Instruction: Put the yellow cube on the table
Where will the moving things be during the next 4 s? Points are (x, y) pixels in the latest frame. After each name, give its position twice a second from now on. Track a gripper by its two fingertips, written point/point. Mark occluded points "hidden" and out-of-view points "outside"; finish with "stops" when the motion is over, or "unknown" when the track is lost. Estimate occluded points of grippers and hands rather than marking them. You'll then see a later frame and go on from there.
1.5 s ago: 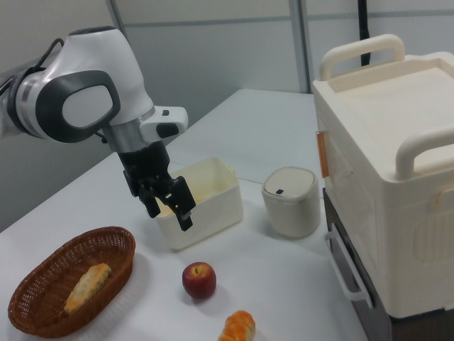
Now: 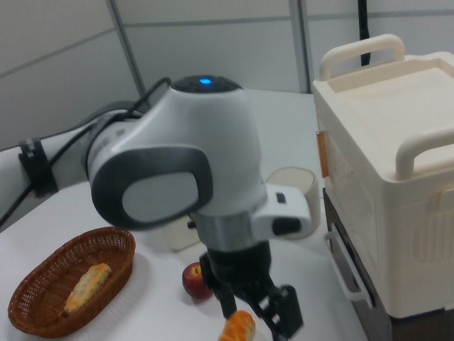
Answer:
yellow cube: hidden hidden hidden hidden hidden hidden (308, 340) (297, 327) (282, 309)
gripper: outside/(234, 317) outside outside outside outside outside outside (309, 325)/(280, 317) (279, 274)/(245, 262)

